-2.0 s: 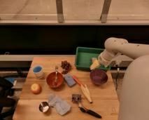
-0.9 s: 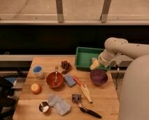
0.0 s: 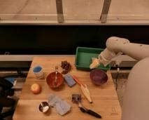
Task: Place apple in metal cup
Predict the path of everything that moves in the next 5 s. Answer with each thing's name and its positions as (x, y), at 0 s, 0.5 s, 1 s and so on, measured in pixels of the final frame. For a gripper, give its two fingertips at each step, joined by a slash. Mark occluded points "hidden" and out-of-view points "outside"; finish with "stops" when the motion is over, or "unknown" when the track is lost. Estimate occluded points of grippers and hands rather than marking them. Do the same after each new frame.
robot's right gripper: (92, 67)/(105, 64) (83, 64)/(94, 59) (63, 65)/(73, 57) (56, 67)/(66, 57) (53, 67)/(63, 57) (39, 69)/(49, 58) (37, 76)/(47, 66) (35, 80)/(44, 70) (33, 82)/(43, 72) (33, 87)/(42, 77) (30, 91)/(39, 82)

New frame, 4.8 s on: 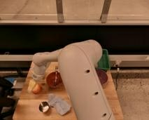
red and yellow apple: (36, 88) (36, 89) (35, 89) (35, 90) (36, 86) (38, 82) (42, 85) (43, 89) (42, 92) (40, 100) (40, 104)
robot's right gripper: (31, 90)/(40, 81) (29, 93)/(39, 84) (29, 94)/(39, 86) (33, 92)/(37, 89) (36, 87)/(37, 86) (39, 81)/(39, 80) (44, 84)/(45, 83) (44, 91)/(45, 90) (43, 92)/(44, 92) (42, 99)/(42, 98) (41, 104)/(42, 103)

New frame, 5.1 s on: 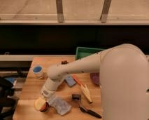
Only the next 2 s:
red and yellow apple: (41, 105) (41, 106) (42, 106) (43, 106) (43, 106)
robot's right gripper: (41, 105)/(42, 103) (39, 110)/(46, 102) (38, 110)/(47, 99) (38, 108)/(48, 97) (41, 101)/(52, 90)

